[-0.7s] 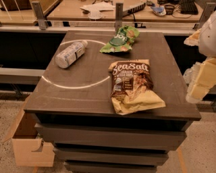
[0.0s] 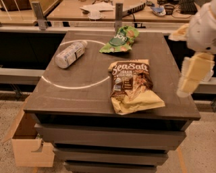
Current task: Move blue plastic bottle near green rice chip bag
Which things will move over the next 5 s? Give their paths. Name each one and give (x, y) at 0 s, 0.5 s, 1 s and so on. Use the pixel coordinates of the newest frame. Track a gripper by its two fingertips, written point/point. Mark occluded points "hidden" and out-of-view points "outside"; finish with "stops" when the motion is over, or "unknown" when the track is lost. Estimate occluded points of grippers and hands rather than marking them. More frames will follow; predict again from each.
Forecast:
robot gripper: (182, 95)/(170, 37) (157, 91)/(142, 37) (132, 87)/(114, 37) (130, 88)/(114, 37) (123, 92)/(114, 40) (98, 103)/(103, 51) (83, 102)/(98, 55) (73, 95)/(97, 54) (63, 87)/(96, 53) (53, 81)/(92, 53) (47, 78)/(90, 56)

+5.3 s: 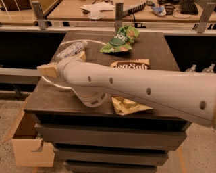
clear plastic bottle with blue label: (71, 54) (71, 54) (71, 54) (71, 54) (69, 52) (71, 51) (79, 52) (91, 53) (97, 52) (96, 54) (97, 55)
robot gripper: (38, 68)/(83, 52) (33, 59)/(79, 49) (33, 56)/(77, 49) (41, 56)/(79, 51) (49, 56)/(76, 52) (55, 55)/(77, 52) (63, 55)/(85, 52) (74, 55)/(96, 53) (80, 56)/(102, 54) (77, 58)/(104, 55) (70, 60)/(109, 55)

